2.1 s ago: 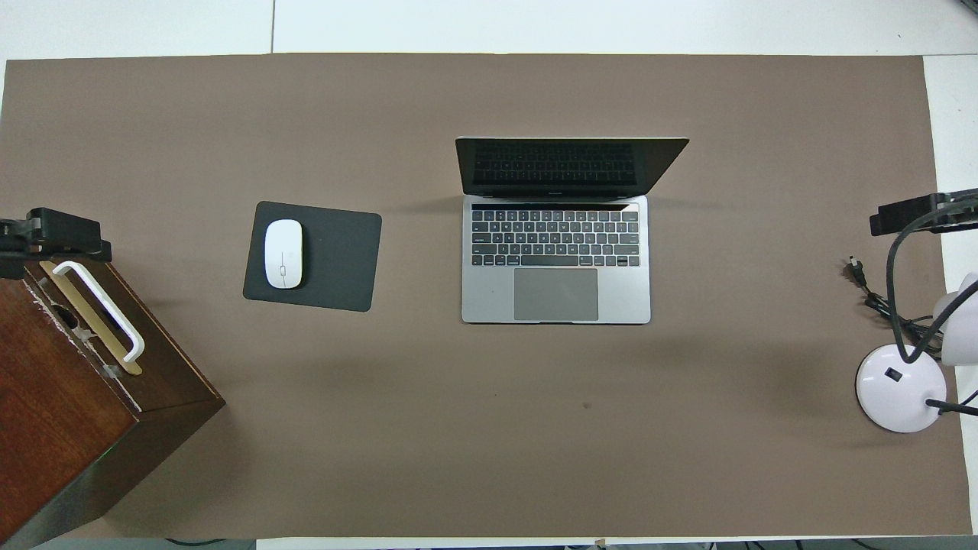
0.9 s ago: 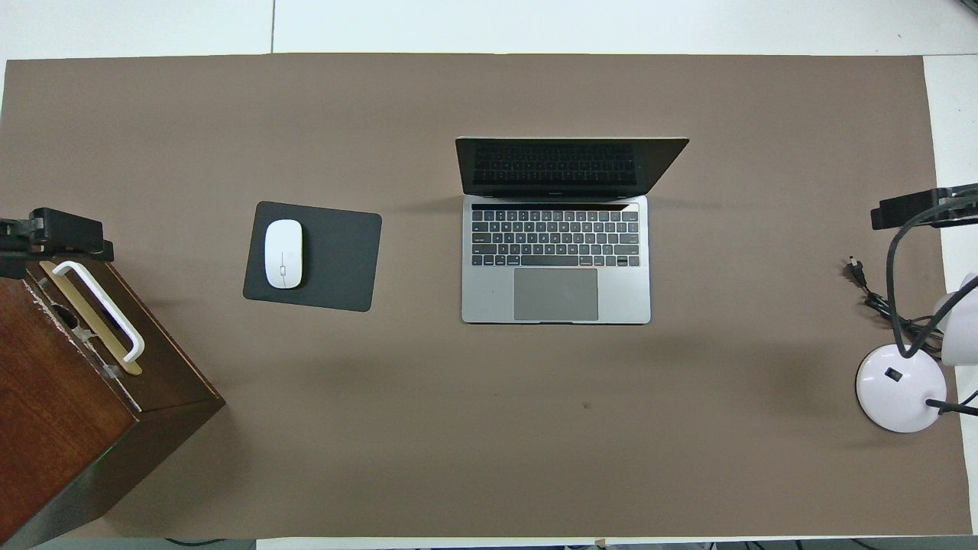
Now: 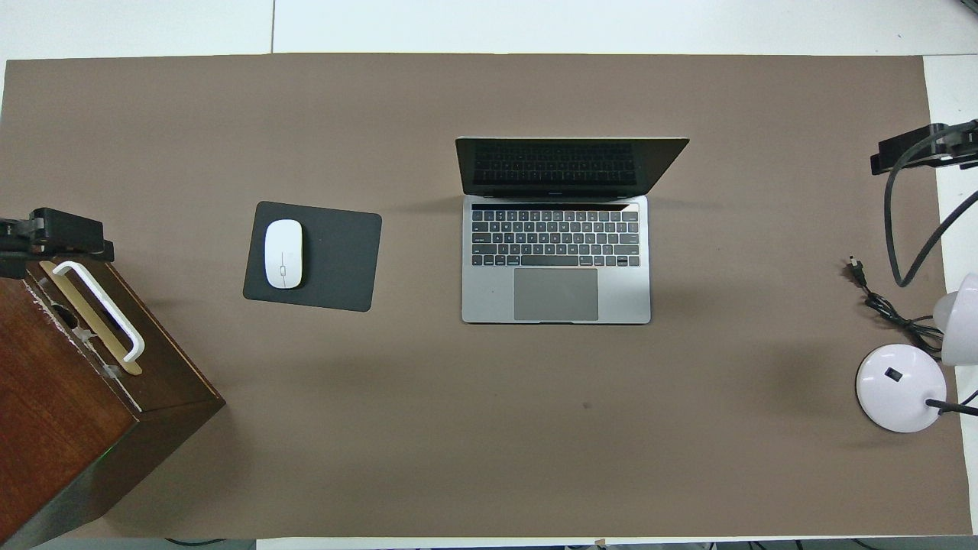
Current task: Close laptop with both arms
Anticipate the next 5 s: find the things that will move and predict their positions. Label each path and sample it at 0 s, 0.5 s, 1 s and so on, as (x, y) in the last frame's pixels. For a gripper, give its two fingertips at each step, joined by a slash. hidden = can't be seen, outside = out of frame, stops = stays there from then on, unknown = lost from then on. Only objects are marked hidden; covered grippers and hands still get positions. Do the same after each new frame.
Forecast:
robot's left gripper: (103, 251)/(20, 267) (83, 259)/(57, 264) (86, 244)/(85, 244) (203, 226)/(202, 226) (298, 224)/(297, 224) (371, 242)/(371, 242) (422, 255)/(422, 255) (433, 264)/(433, 264) (451, 266)/(451, 266) (466, 276)/(465, 276) (471, 291)/(470, 291)
robot's right gripper: (961, 159)/(878, 165) (944, 101)/(867, 107) (870, 67)/(817, 72) (816, 62)/(815, 62) (737, 64)/(737, 64) (676, 75)/(675, 75) (637, 101)/(636, 101) (624, 137)/(623, 137) (625, 143)/(625, 144) stops

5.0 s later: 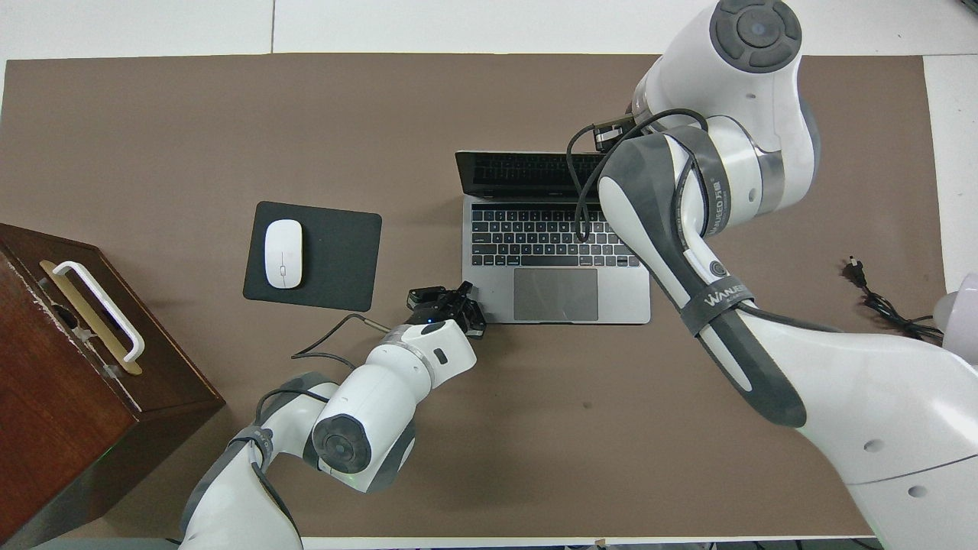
silver laptop: (559, 235) (559, 242) (559, 254) stops
robot's right gripper: (627, 149)/(626, 149) (620, 167)/(619, 167) (620, 200)/(619, 200) (612, 239)/(612, 239) (601, 263)/(600, 263) (600, 263)/(600, 263) (623, 253)/(622, 253) (693, 200)/(692, 200) (809, 165)/(808, 166) (857, 154)/(813, 167) (905, 152)/(826, 160)

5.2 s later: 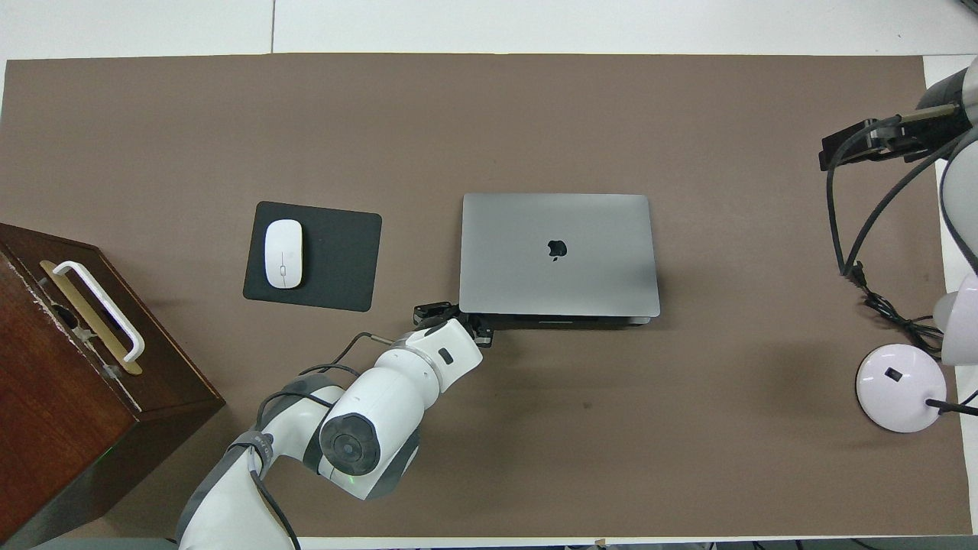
robot's left gripper: (474, 301)/(473, 301) (468, 308)/(468, 308) (461, 316)/(460, 316) (458, 326)/(457, 326) (445, 336)/(444, 336) (410, 323)/(409, 323) (351, 297)/(350, 297) (238, 277)/(237, 277) (167, 267)/(166, 267) (98, 244)/(97, 244) (64, 243)/(63, 243)
robot's right gripper: (908, 153)/(829, 158) (912, 182)/(831, 181) (912, 203)/(833, 201) (913, 209)/(833, 207) (911, 209)/(832, 208) (909, 210)/(830, 208) (901, 209)/(822, 209) stops

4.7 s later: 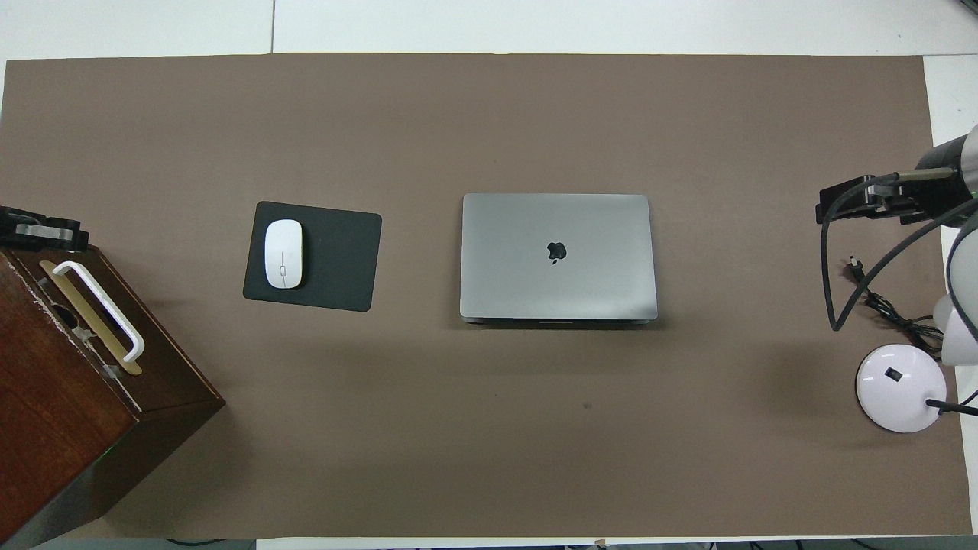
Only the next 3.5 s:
robot's left gripper: (76, 240)/(75, 240) (55, 251)/(54, 251) (30, 249)/(29, 249) (47, 248)/(13, 247) (64, 245)/outside (75, 245)/outside (80, 247)/outside (84, 245)/outside
robot's right gripper: (901, 214)/(822, 213) (901, 214)/(822, 214) (901, 214)/(822, 214) (901, 213)/(822, 213) (908, 213)/(830, 213) (917, 213)/(838, 213) stops

